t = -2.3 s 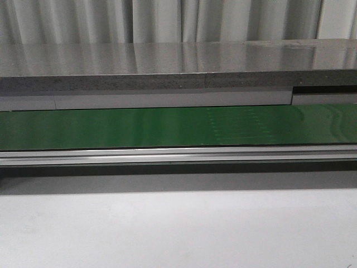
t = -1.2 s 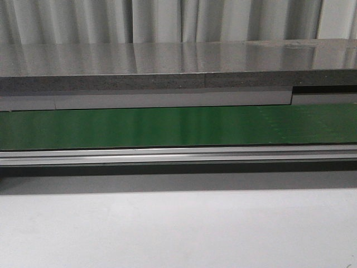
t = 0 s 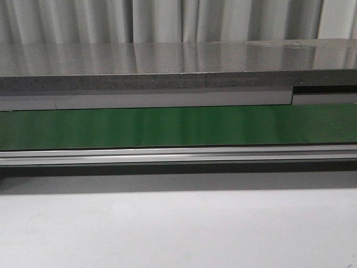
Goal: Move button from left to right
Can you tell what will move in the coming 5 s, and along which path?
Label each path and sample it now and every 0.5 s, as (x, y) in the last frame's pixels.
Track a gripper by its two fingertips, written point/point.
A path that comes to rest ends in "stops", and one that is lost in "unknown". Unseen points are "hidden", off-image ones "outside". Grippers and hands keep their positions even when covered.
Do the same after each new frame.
black push button with yellow cap: hidden hidden hidden hidden hidden hidden (4, 123) (30, 122) (57, 122) (85, 121) (113, 121)

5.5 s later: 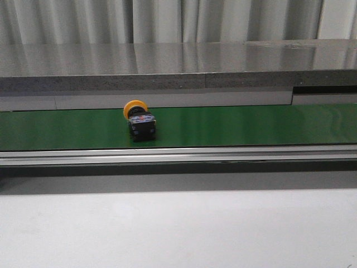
black push button with yellow cap: (140, 121) (167, 120) (195, 119) (223, 119) (251, 118) (276, 118) (300, 118) (325, 118) (335, 90) hidden hidden
robot's right gripper: outside outside outside outside outside (347, 36)/outside (316, 96)/(350, 95) (317, 125)/(342, 122) (326, 103)/(347, 102) outside outside

